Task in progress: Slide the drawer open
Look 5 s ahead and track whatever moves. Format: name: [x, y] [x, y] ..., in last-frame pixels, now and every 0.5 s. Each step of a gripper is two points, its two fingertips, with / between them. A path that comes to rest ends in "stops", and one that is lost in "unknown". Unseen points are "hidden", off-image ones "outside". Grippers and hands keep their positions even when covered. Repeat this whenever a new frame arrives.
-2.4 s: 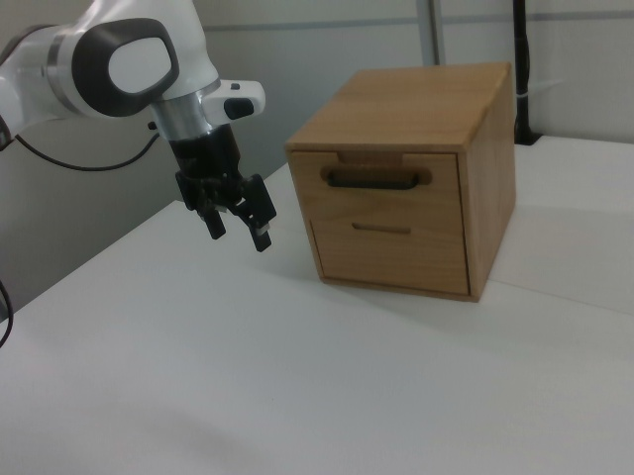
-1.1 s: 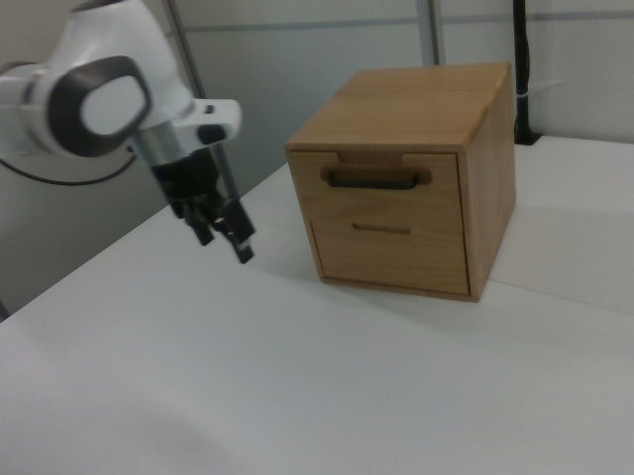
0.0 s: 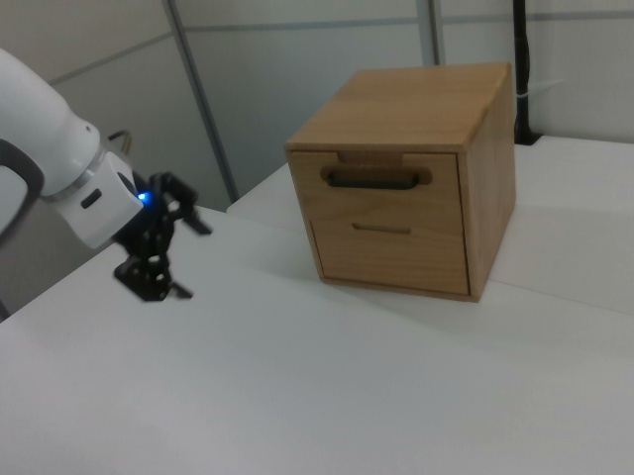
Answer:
wooden drawer with black handle: [378, 192] [378, 192] [378, 192] [378, 192] [378, 192] [378, 192] [378, 194] [375, 199] [369, 208] [362, 219] [355, 229]
gripper: [186, 297]/[204, 238] [263, 238]/[276, 179] [331, 199]/[339, 144] [349, 209]/[351, 159] [359, 208]/[357, 177] [357, 198]/[355, 180] [357, 197]/[355, 186] [357, 197]/[355, 186] [341, 218]/[341, 208] [329, 233]/[330, 223] [308, 255]/[310, 246]

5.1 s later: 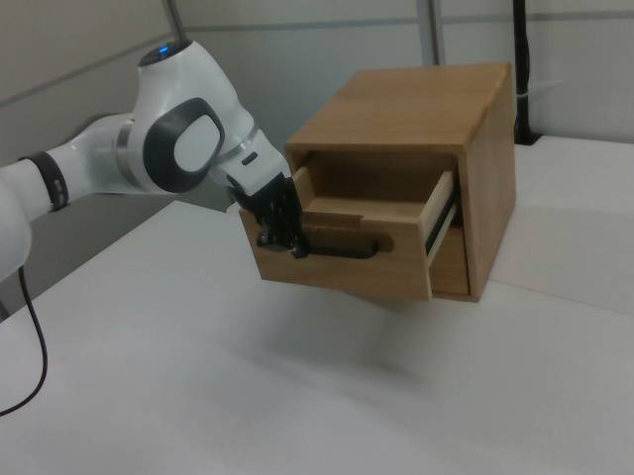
gripper: [304, 256]/[306, 247] [273, 276]/[276, 267] [277, 258]/[278, 247] [277, 244]/[261, 220] [282, 257]/[241, 248] [279, 259]/[236, 253] [268, 265]/[224, 256] [269, 260]/[224, 251] [264, 258]/[219, 250] [264, 266]/[219, 258] [270, 263]/[224, 255]

